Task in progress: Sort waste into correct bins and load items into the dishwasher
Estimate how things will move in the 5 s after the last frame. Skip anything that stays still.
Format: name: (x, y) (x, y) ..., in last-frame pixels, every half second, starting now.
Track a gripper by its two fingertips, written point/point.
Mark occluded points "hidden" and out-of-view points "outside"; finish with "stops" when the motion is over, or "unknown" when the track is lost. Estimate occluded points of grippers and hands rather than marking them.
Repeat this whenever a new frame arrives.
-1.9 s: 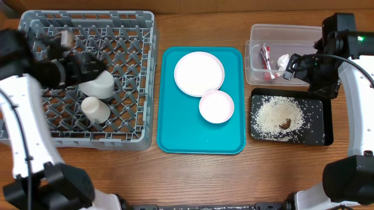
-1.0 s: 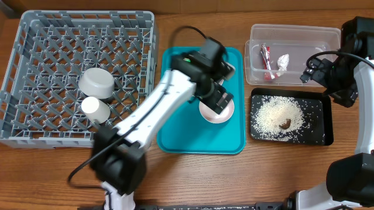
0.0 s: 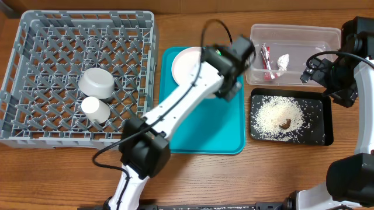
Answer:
small pink bowl: (214, 83) (158, 47) (128, 34) (120, 39) (117, 49) (112, 55) (112, 57) stops
pale pink plate: (196, 69) (196, 69) (196, 69) (196, 69) (196, 69) (196, 69) (196, 69) (196, 69) (196, 69) (194, 71) (184, 80)
robot's left gripper: (221, 91)/(221, 91) (175, 46)/(175, 46) (129, 29)/(129, 29) (131, 38)/(131, 38) (116, 53)/(120, 47) (100, 65)/(109, 51) (97, 44)/(118, 38) (165, 47)/(192, 57) (195, 73)/(217, 86) (203, 90)/(214, 97) (205, 96)/(205, 96)

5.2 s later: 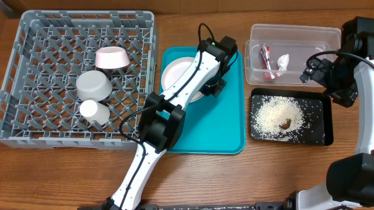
pale pink plate: (185, 79) (170, 50) (147, 37) (142, 51) (143, 64) (143, 69) stops
robot's left gripper: (206, 92)/(206, 92) (193, 48)/(193, 48) (156, 36)/(156, 36) (148, 46)/(148, 46) (122, 58)/(144, 52) (87, 70)/(119, 61) (93, 99)/(125, 91) (81, 115)/(117, 107) (82, 138)/(118, 130) (83, 143)/(119, 135) (84, 144)/(119, 135)
robot's right gripper: (304, 83)/(334, 100) (304, 83)/(334, 100) (304, 83)/(334, 100) (304, 83)/(334, 100) (299, 79)/(328, 95) (254, 55)/(284, 60) (257, 67)/(287, 72) (272, 89)/(304, 93) (277, 110)/(310, 113) (275, 111)/(308, 115) (279, 106)/(312, 106)

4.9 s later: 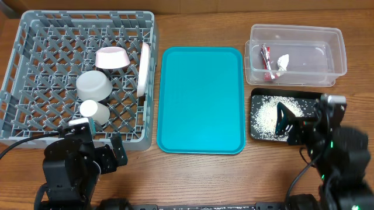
robot's left gripper: (84, 143)/(119, 135) (84, 144)/(119, 136) (84, 144)/(119, 136) (84, 144)/(119, 136) (84, 144)/(119, 136) (82, 141)/(118, 134) (96, 126)/(127, 121) (103, 124)/(134, 123) stops
robot's right gripper: (279, 104)/(313, 105) (276, 112)/(308, 109) (274, 117)/(304, 117) stops

